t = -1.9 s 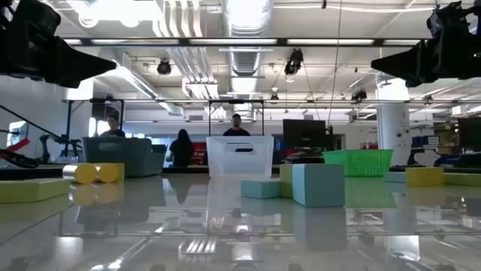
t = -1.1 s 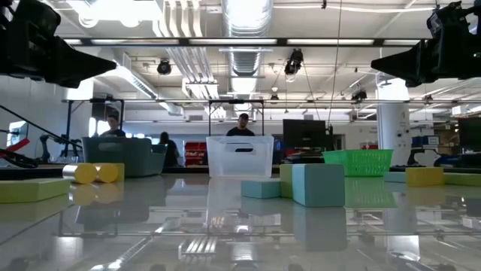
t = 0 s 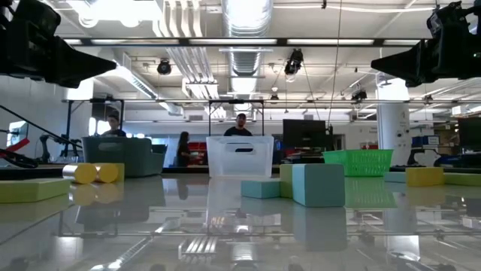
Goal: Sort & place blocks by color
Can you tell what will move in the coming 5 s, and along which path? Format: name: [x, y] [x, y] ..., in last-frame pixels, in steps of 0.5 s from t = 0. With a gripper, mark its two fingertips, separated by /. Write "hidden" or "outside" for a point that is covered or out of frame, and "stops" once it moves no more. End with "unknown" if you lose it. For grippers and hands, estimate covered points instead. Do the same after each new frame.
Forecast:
robot's left gripper: [113, 71]/[113, 71] [113, 70]/[113, 70] [113, 70]/[113, 70] [113, 70]/[113, 70] [113, 71]/[113, 71] [113, 71]/[113, 71] [112, 35]/[112, 35] [109, 18]/[109, 18] [109, 18]/[109, 18] [109, 18]/[109, 18] [112, 32]/[112, 32]
robot's right gripper: [371, 75]/[371, 75] [371, 75]/[371, 75] [371, 75]/[371, 75] [371, 75]/[371, 75] [371, 75]/[371, 75] [371, 75]/[371, 75] [370, 74]/[370, 74] [370, 75]/[370, 75] [367, 33]/[367, 33] [340, 28]/[340, 28] [338, 49]/[338, 49]

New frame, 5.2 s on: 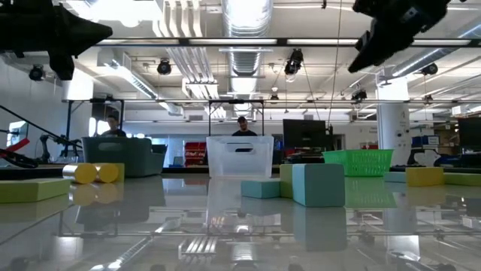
yellow rectangular block: [425, 176] [425, 176] [425, 176] [425, 176] [423, 172] [315, 115] [273, 108] [247, 112] [243, 145] [231, 171] [228, 172]
robot's right gripper: [352, 70]/[352, 70] [408, 105]/[408, 105] [429, 142]/[417, 143] [434, 181]/[412, 176] [416, 177]/[412, 176] [304, 115]/[303, 114] [237, 71]/[238, 71] [241, 108]/[243, 109] [237, 138]/[240, 138] [230, 143]/[237, 145] [246, 95]/[253, 97]

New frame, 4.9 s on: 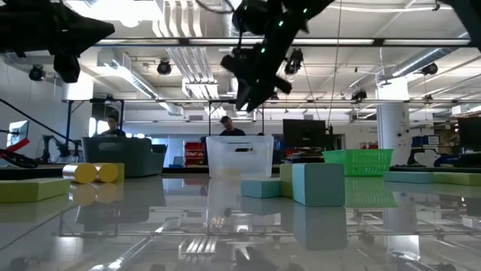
flat green block: [32, 190] [32, 190] [32, 190] [61, 187] [90, 184] [102, 183] [103, 182] [105, 179] [104, 176] [125, 139] [143, 116]
robot's left gripper: [115, 30]/[115, 30] [133, 22]/[133, 22] outside [35, 124]/[35, 124] [61, 187]/[61, 187] [98, 137]/[97, 137] [123, 162]/[82, 168] [119, 181]/[79, 189] [115, 189]/[96, 193] [132, 130]/[126, 131] [130, 124]/[134, 125]
robot's right gripper: [241, 108]/[249, 109] [270, 56]/[273, 59] [290, 38]/[290, 40] [297, 26]/[297, 27] [297, 26]/[297, 28] [297, 27]/[297, 28] [298, 27]/[298, 29] [298, 30]/[298, 32] [299, 32]/[299, 35] [300, 36]/[300, 38] [301, 40]/[301, 42]

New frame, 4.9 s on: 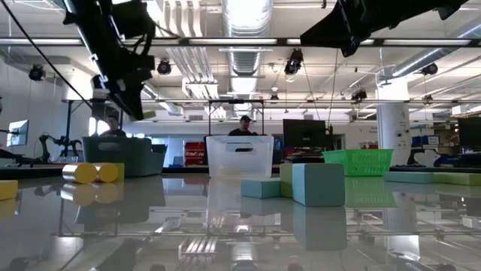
flat blue block: [409, 177] [409, 177] [409, 177] [409, 177] [409, 177] [409, 177] [409, 177] [409, 177] [409, 177] [409, 177] [379, 156]
robot's left gripper: [134, 118]/[139, 118] [125, 145]/[130, 148] [127, 137]/[135, 141] [173, 74]/[181, 70] [187, 42]/[193, 34] [188, 43]/[194, 37] [188, 38]/[194, 33] [188, 34]/[194, 31] stops
robot's right gripper: [301, 39]/[301, 41] [302, 41]/[302, 43] [307, 54]/[307, 56] [365, 121]/[368, 123] [417, 141]/[421, 142] [397, 132]/[402, 133] [403, 144]/[407, 144] [387, 150]/[403, 148] [385, 171]/[400, 167] [387, 182]/[399, 179] [362, 168]/[370, 168]

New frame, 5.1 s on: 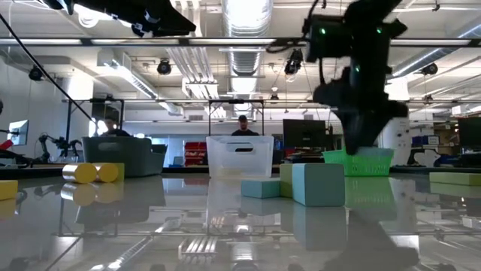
flat blue block: [371, 151] [347, 123] hidden hidden hidden hidden hidden hidden hidden hidden hidden
flat green block: [459, 178] [459, 178] [459, 178] [459, 178] [459, 178] [459, 178] [459, 178] [454, 179] [400, 147] [316, 94] [254, 51]
robot's left gripper: [188, 31]/[194, 28] [188, 30]/[194, 27] [188, 29]/[194, 26] [188, 31]/[195, 26] [188, 38]/[194, 34] [187, 41]/[193, 36] [186, 43]/[192, 38] [186, 41]/[192, 36] [187, 43]/[193, 37] [195, 24]/[197, 11] [196, 4]/outside
robot's right gripper: [352, 153]/[360, 154] [335, 124]/[342, 124] [345, 147]/[351, 147] [331, 135]/[342, 135] [317, 108]/[328, 113] [378, 133]/[393, 131] [455, 162]/[474, 153] [456, 191]/[475, 185] [433, 182]/[440, 180] [292, 101]/[296, 106] [250, 52]/[251, 57]

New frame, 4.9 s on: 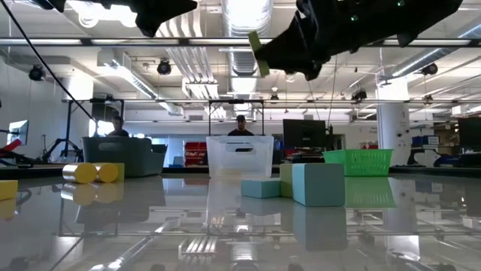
flat green block: [259, 54] [242, 42] [240, 38] [240, 37] [219, 68] [154, 109] hidden hidden hidden hidden hidden
robot's left gripper: [196, 4]/outside [217, 2]/outside [244, 24]/[244, 8] [247, 24]/[248, 16] [233, 55]/[237, 50] [153, 113]/[158, 114] [133, 141]/[137, 142] [127, 157]/[131, 158] [125, 155]/[130, 158] [153, 114]/[159, 115] [187, 47]/[190, 40]
robot's right gripper: [256, 57]/[258, 63] [236, 48]/[238, 53] [235, 40]/[237, 46] [235, 39]/[237, 45] [244, 30]/[248, 45] [280, 31]/[285, 42] [281, 35]/[285, 43] [282, 38]/[286, 46] [282, 38]/[286, 46] [289, 46]/[292, 60] [306, 48]/[304, 63]

